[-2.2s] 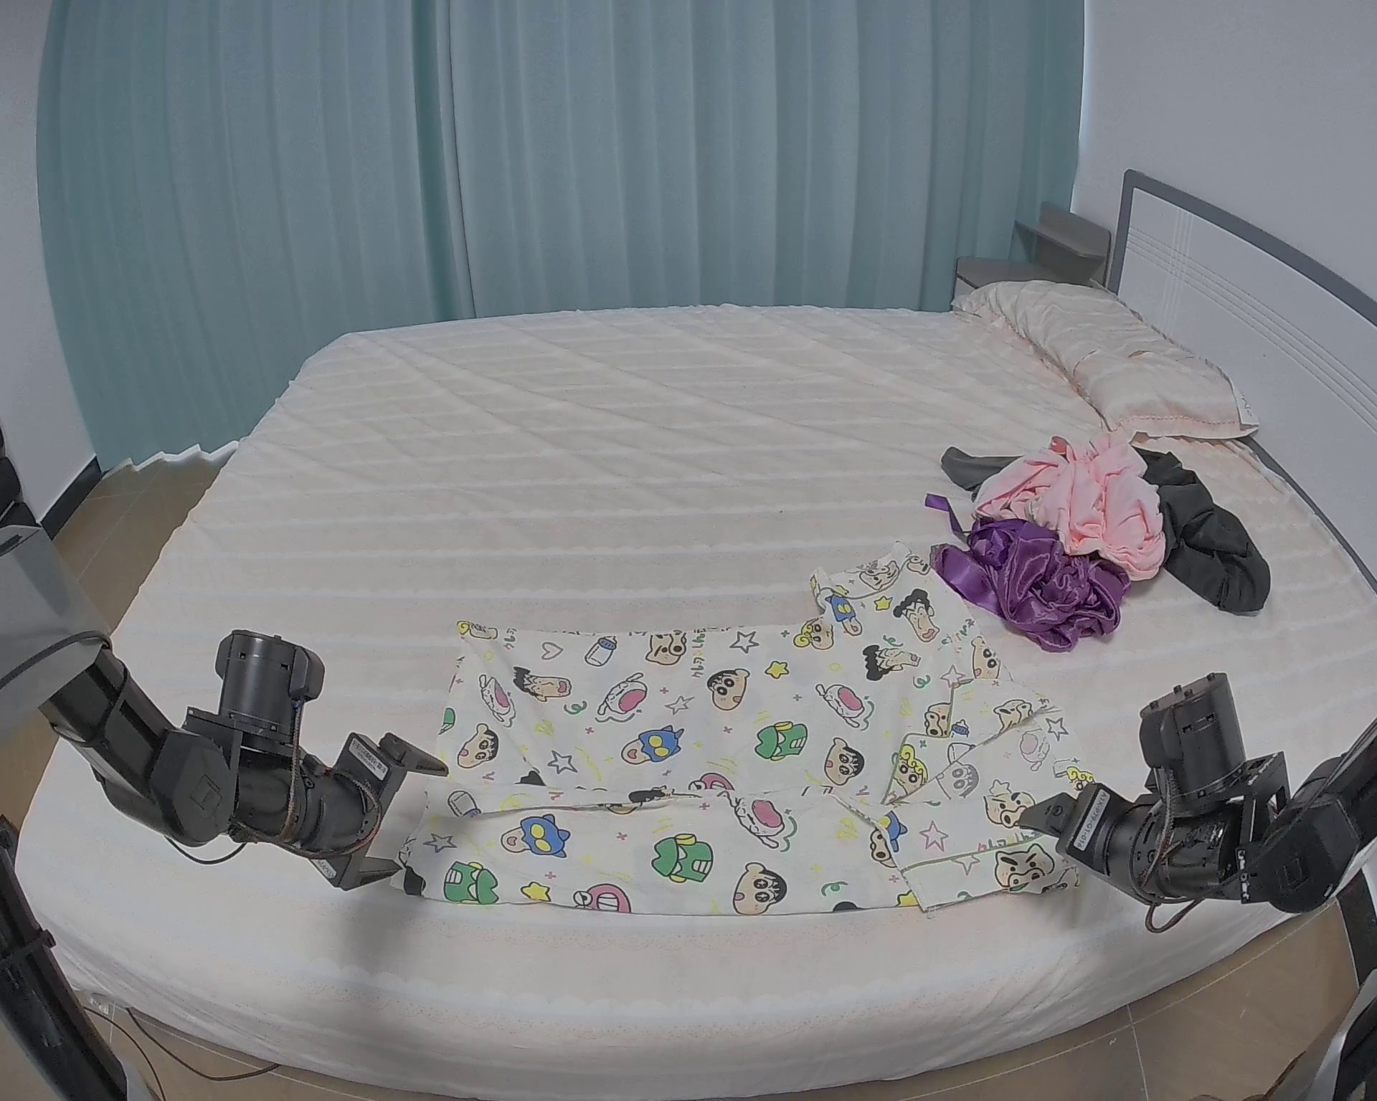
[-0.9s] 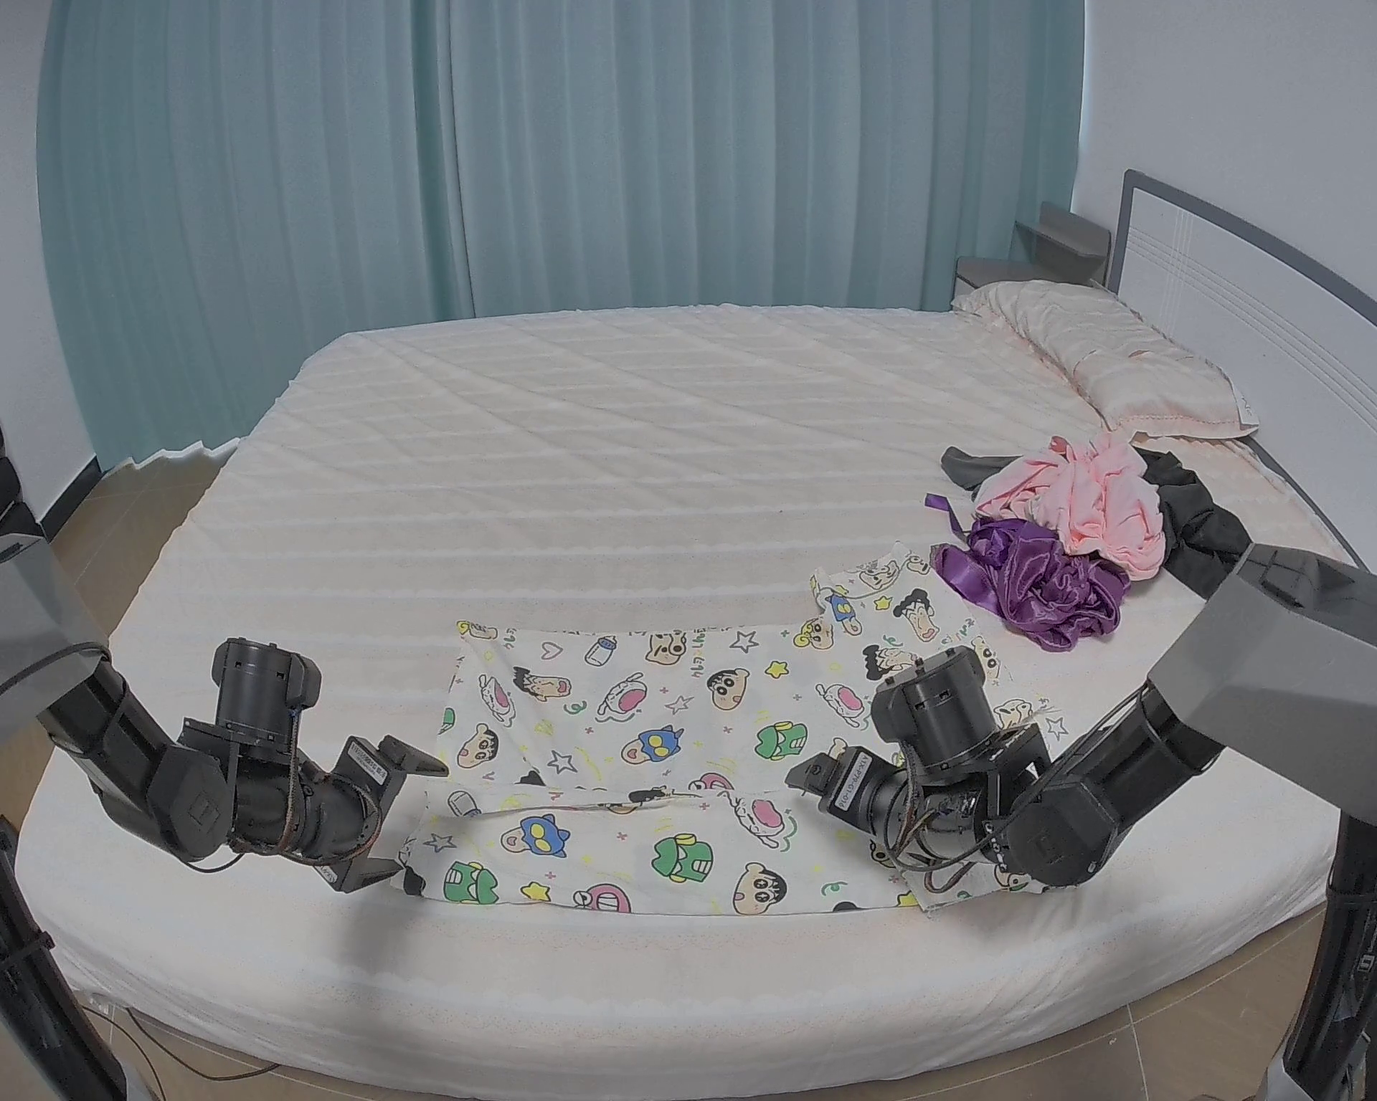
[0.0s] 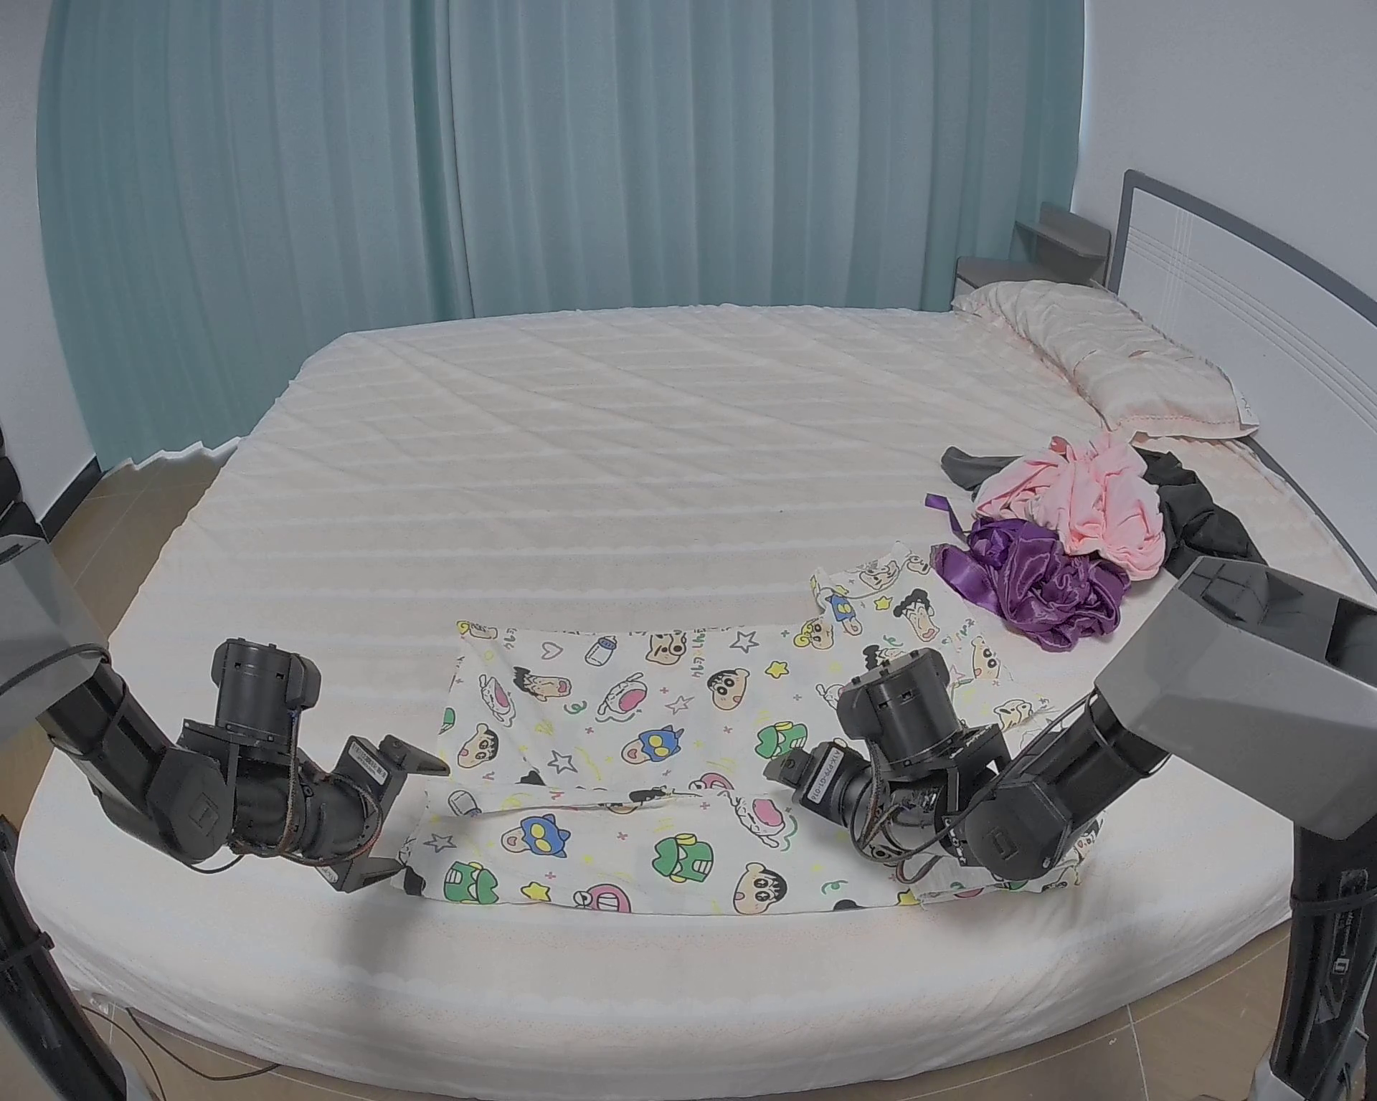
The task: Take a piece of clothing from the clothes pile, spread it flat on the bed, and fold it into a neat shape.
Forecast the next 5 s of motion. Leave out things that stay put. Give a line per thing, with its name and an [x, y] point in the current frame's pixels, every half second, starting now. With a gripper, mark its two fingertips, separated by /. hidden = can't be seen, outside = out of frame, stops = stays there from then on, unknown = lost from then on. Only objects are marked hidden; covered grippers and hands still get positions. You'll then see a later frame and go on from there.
robot's left gripper: [399, 863]/[445, 772] [428, 845]/[474, 751] [471, 843]/[526, 755] [476, 824]/[532, 740] [461, 777]/[514, 693] [416, 751]/[470, 672] [382, 791]/[461, 761] [392, 838]/[464, 822] [422, 850]/[429, 849] [394, 883]/[398, 883] [369, 892]/[420, 890]
robot's right gripper: [776, 769]/[863, 818] [778, 742]/[870, 793] [918, 738]/[997, 794] [985, 741]/[1051, 799] [990, 743]/[1056, 802] [990, 751]/[1056, 809] [988, 756]/[1054, 813] [987, 757]/[1053, 814] [987, 757]/[1053, 814] stops

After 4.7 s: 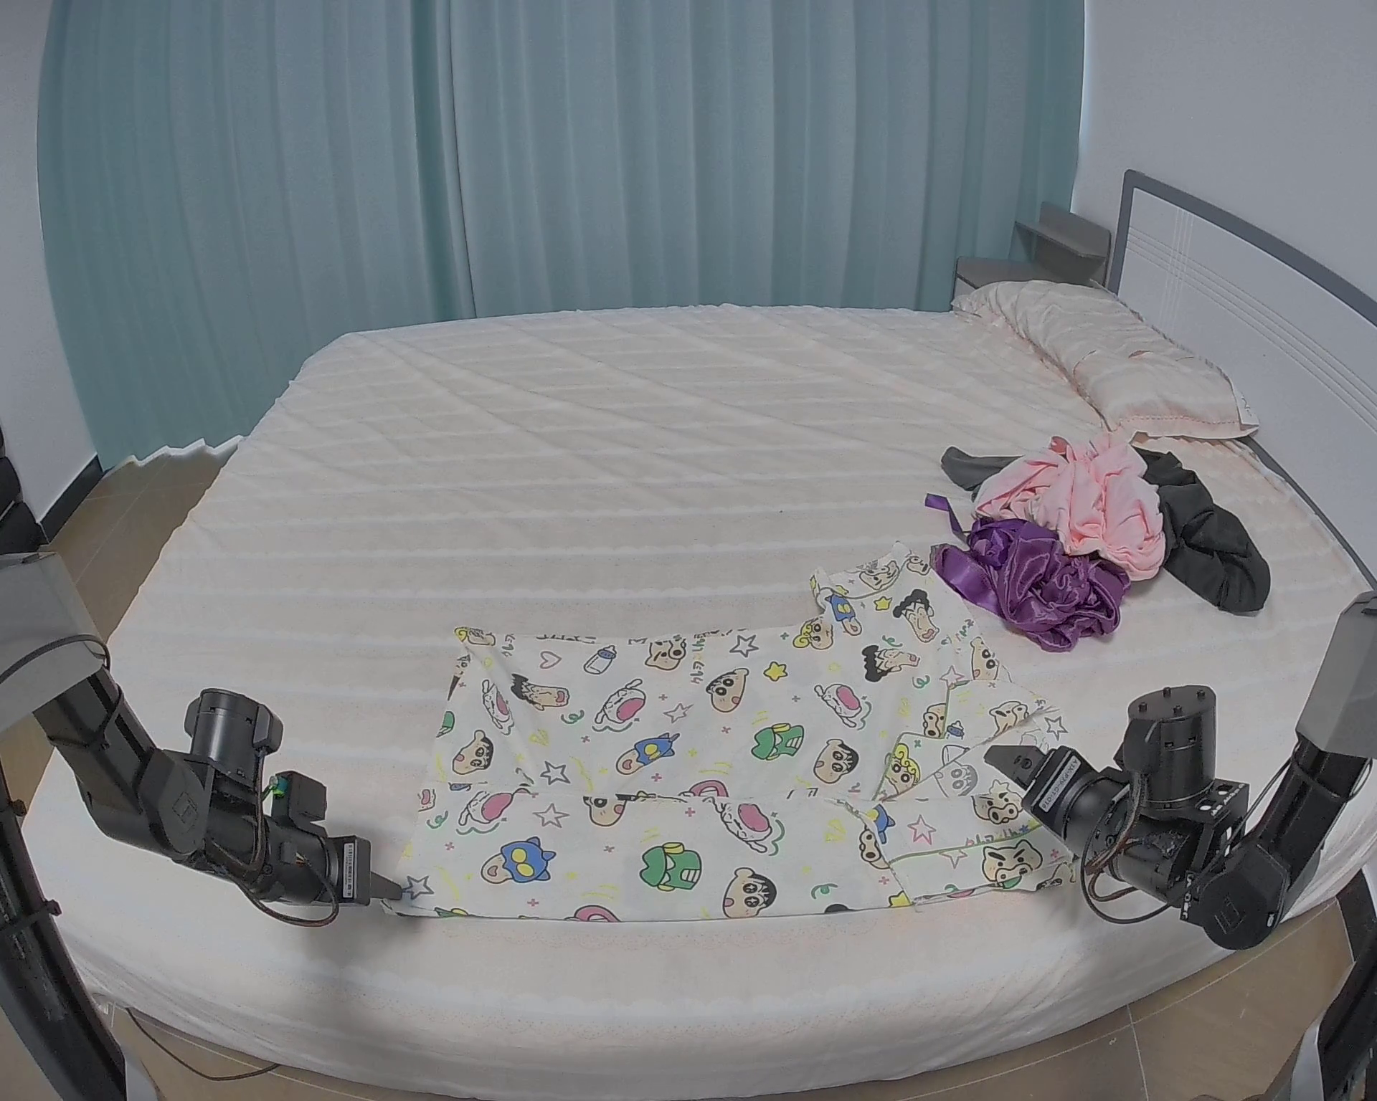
white cartoon-print pajama top: [740, 770] [740, 770] [740, 770] [740, 770] [740, 770] [740, 768] [739, 767] [738, 766] [741, 772] [745, 796] [749, 819]
robot's left gripper: [392, 892]/[396, 892] [357, 869]/[432, 865] [391, 826]/[467, 813] [409, 832]/[484, 814] [419, 839]/[494, 813] [421, 851]/[496, 825] [421, 854]/[495, 824] [418, 851]/[491, 820] [397, 834]/[468, 793] [389, 825]/[457, 780] [390, 828]/[458, 783]
robot's right gripper: [993, 754]/[1057, 811] [999, 752]/[1063, 809] [1012, 772]/[1080, 812] [1013, 779]/[1070, 805] [979, 803]/[1033, 819] [1004, 805]/[1007, 806] [1010, 758]/[1014, 759] [997, 760]/[1013, 764] [1011, 736]/[1065, 765] [1046, 725]/[1096, 771] [1038, 735]/[1090, 780]

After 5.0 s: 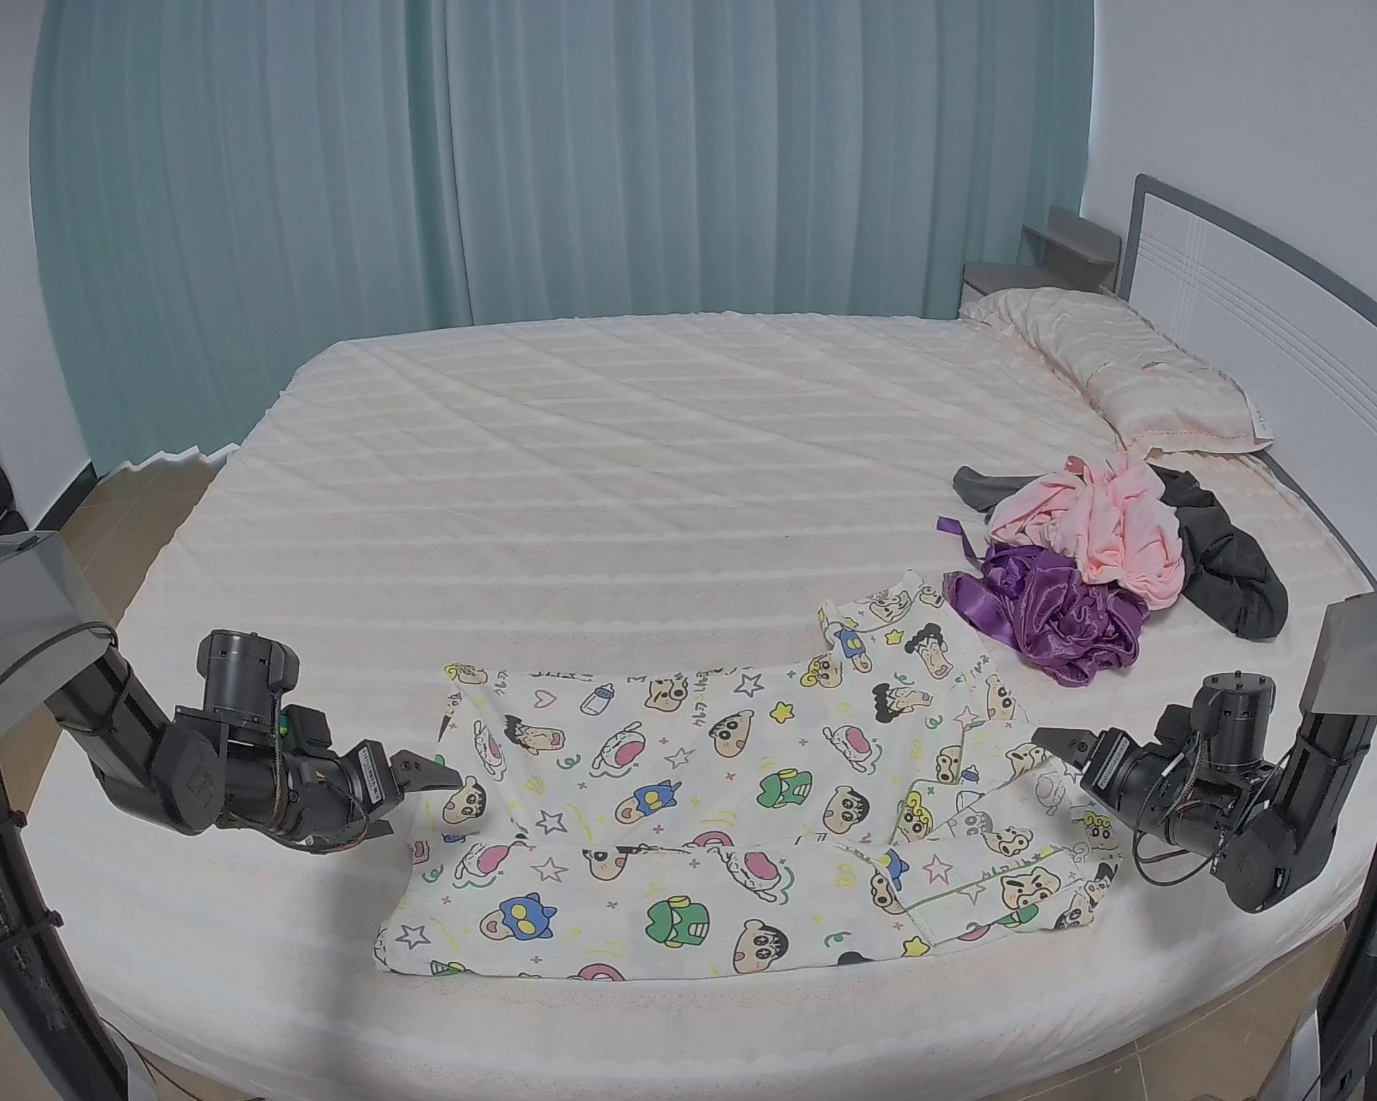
white cartoon-print pajama top: [749, 819] [716, 826] stops
robot's left gripper: [390, 828]/[458, 783] [391, 833]/[460, 789] [363, 761]/[433, 715] [378, 770]/[446, 732] [406, 772]/[413, 768] [393, 790]/[397, 788] [353, 791]/[417, 755] [369, 720]/[432, 675] [416, 701]/[439, 686] [422, 673]/[425, 671] [420, 656]/[424, 654]
robot's right gripper: [1038, 735]/[1090, 780] [1037, 737]/[1089, 781] [1032, 742]/[1085, 785] [1028, 746]/[1082, 789] [1028, 748]/[1082, 791] [1027, 750]/[1081, 793] [1027, 751]/[1081, 794] [1023, 754]/[1079, 796] [1017, 749]/[1073, 791] [976, 658]/[1034, 703] [916, 611]/[987, 639]

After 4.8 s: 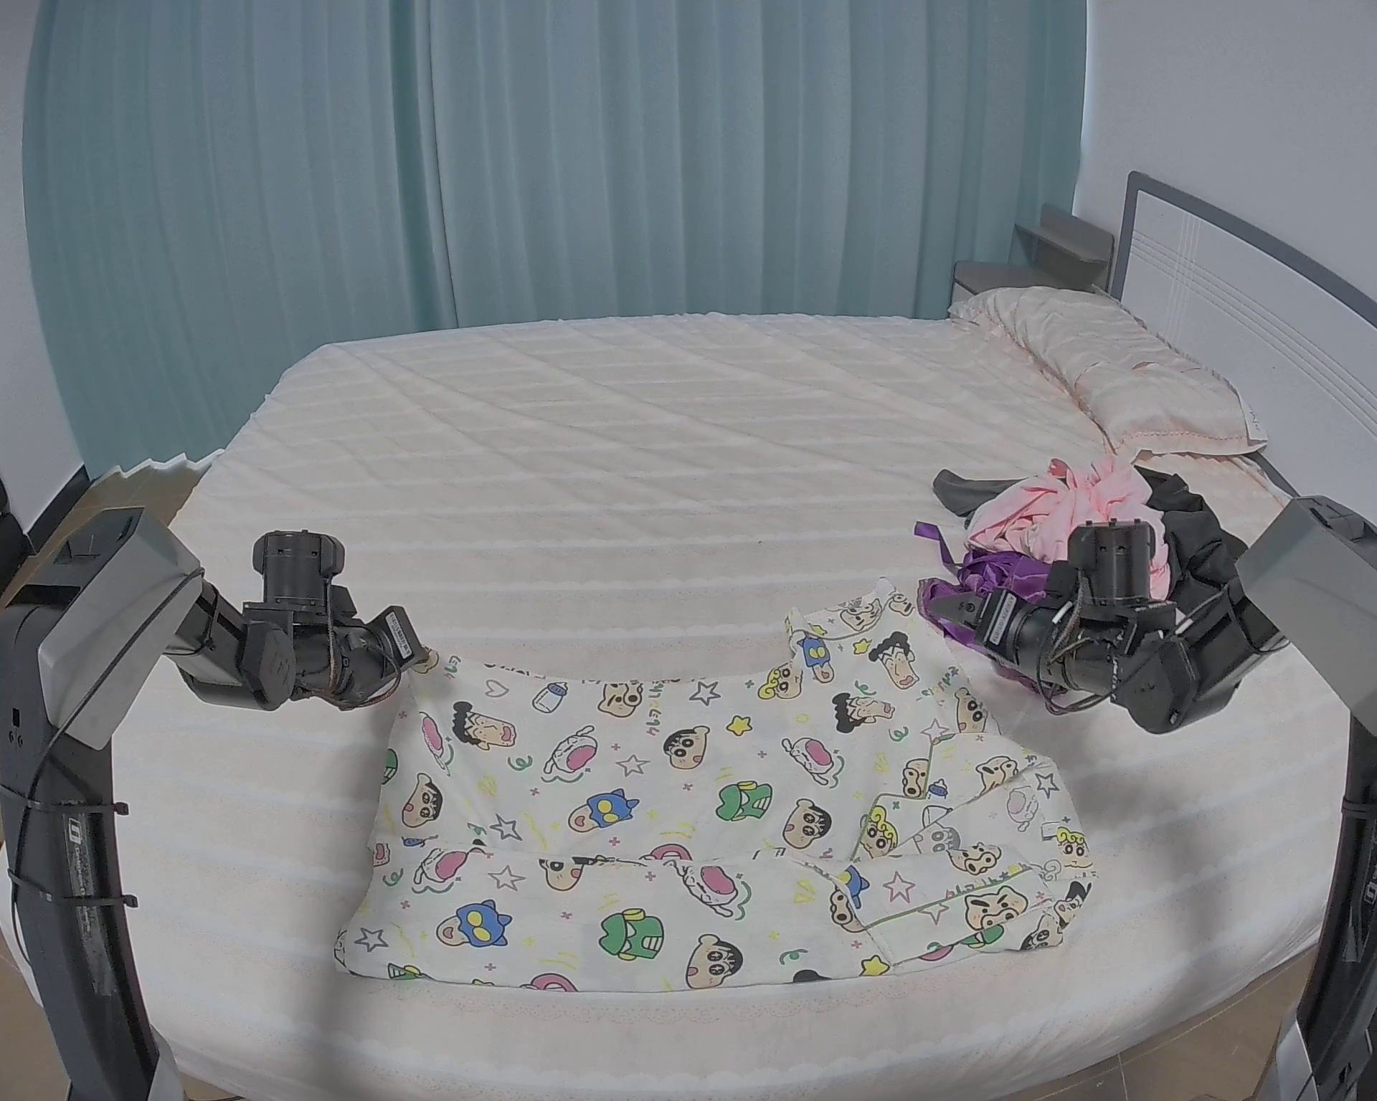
white cartoon-print pajama top: [710, 824] [710, 824] [710, 824] [709, 820] [708, 814] [708, 810] [708, 810] [710, 816] [710, 834] [715, 854] [716, 860]
robot's left gripper: [420, 660]/[423, 657] [420, 656]/[423, 653] [420, 654]/[424, 651] [423, 651]/[427, 649] [410, 635]/[414, 632] [410, 625]/[415, 623] [412, 631]/[416, 628] [404, 651]/[408, 648] [382, 677]/[386, 675] [376, 761]/[381, 761] [376, 804]/[395, 801]
robot's right gripper: [935, 608]/[1000, 648] [901, 614]/[972, 635] [888, 623]/[956, 647] [912, 635]/[916, 636] [928, 612]/[932, 613] [929, 604]/[933, 606] [931, 609]/[935, 611] [949, 630]/[953, 631] [959, 671]/[963, 672] [971, 752]/[975, 753] [970, 802]/[986, 802]

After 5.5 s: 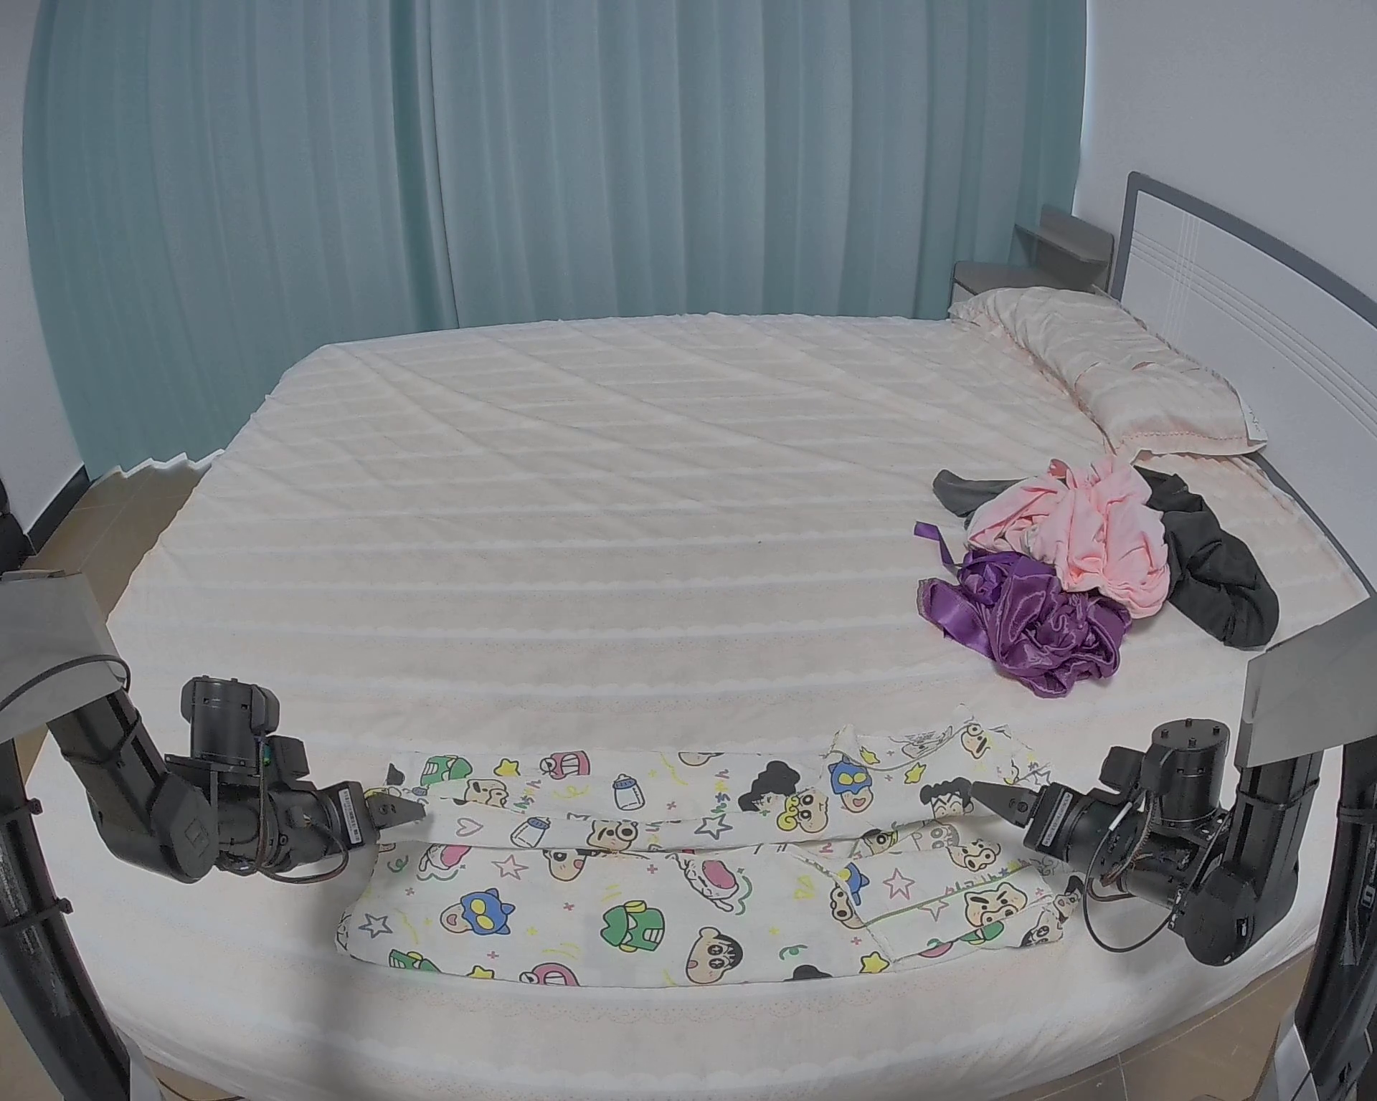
robot's left gripper: [343, 836]/[419, 814] [339, 833]/[397, 778] [339, 842]/[396, 787] [340, 849]/[398, 794] [341, 851]/[399, 796] [342, 851]/[400, 797] [344, 855]/[401, 801] [344, 857]/[401, 803] [330, 809]/[389, 753] [364, 823]/[422, 766] [387, 820]/[426, 784]
robot's right gripper: [976, 787]/[1037, 813] [974, 774]/[1022, 823] [988, 785]/[994, 792] [1009, 816]/[1012, 819] [1003, 776]/[1053, 829] [958, 698]/[1012, 752] [884, 693]/[938, 746] [919, 712]/[968, 767] [946, 713]/[993, 770] [942, 723]/[990, 779] [941, 726]/[990, 780]

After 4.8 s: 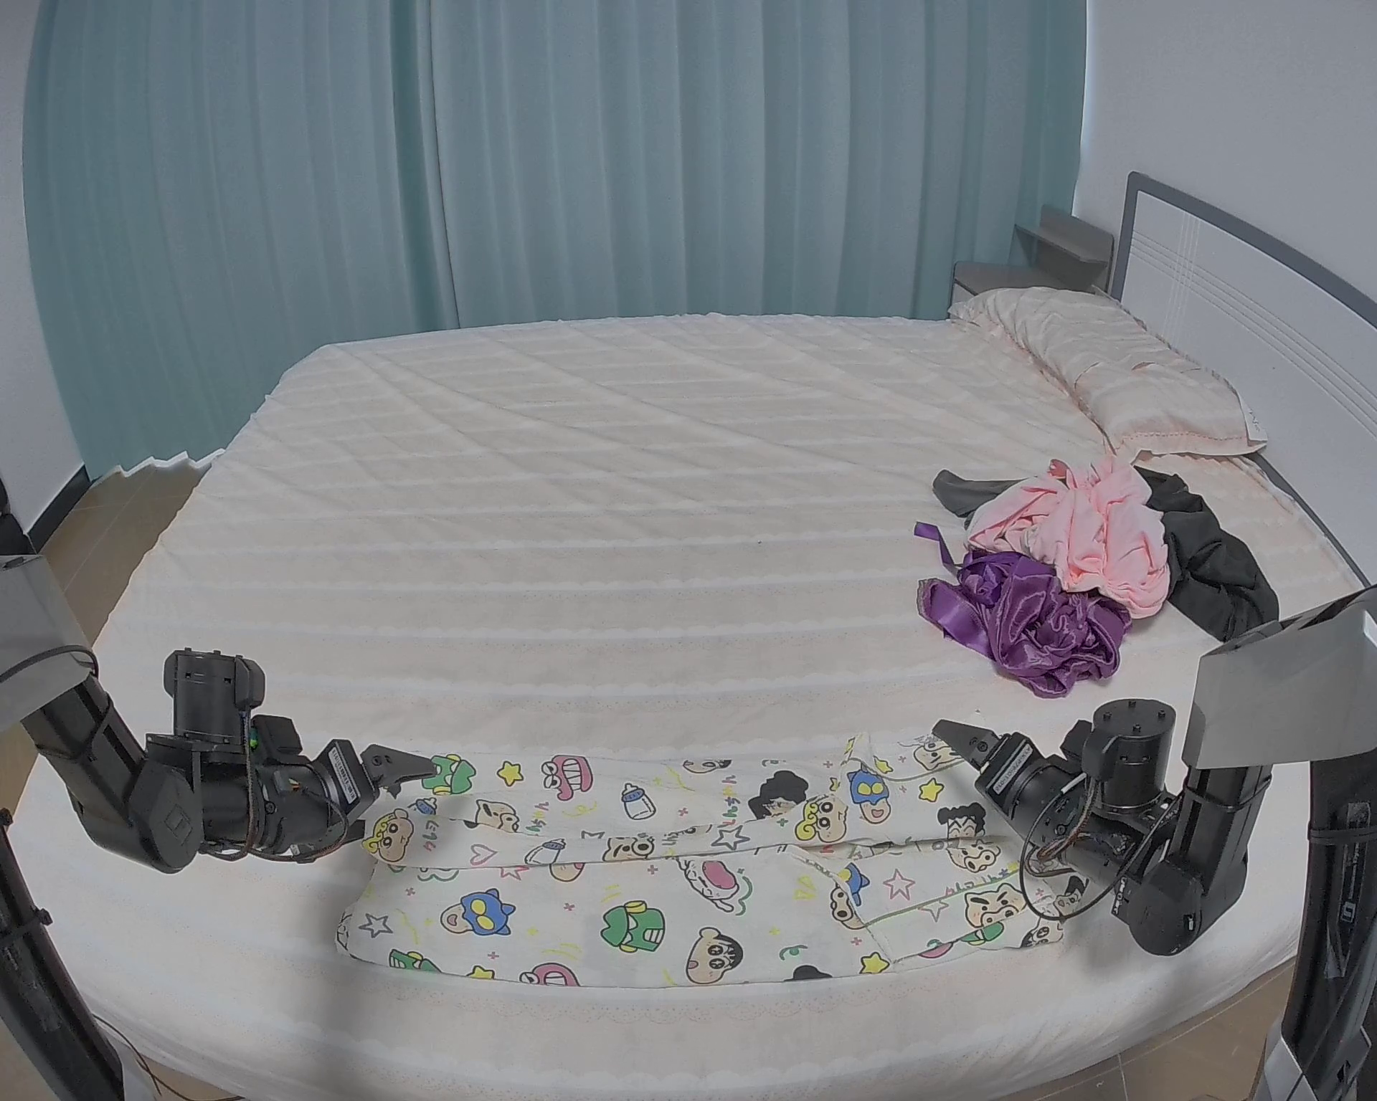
white cartoon-print pajama top: [716, 862] [716, 862] [716, 862] [709, 853] [701, 844] [693, 834] [707, 850] [714, 858] stops
robot's left gripper: [372, 826]/[431, 770] [402, 813]/[405, 810] [396, 795]/[399, 792] [389, 700]/[392, 697] [388, 632]/[391, 629] [394, 632]/[397, 629] [370, 727]/[373, 725] [366, 815]/[369, 814] [368, 832]/[372, 832] [368, 826]/[372, 826] [366, 817]/[370, 816]
robot's right gripper: [941, 726]/[990, 782] [928, 720]/[991, 758] [894, 750]/[975, 771] [875, 742]/[958, 756] [874, 744]/[957, 759] [873, 747]/[955, 764] [874, 744]/[955, 766] [889, 734]/[969, 763] [949, 742]/[1023, 788] [931, 759]/[997, 818] [958, 784]/[967, 793]

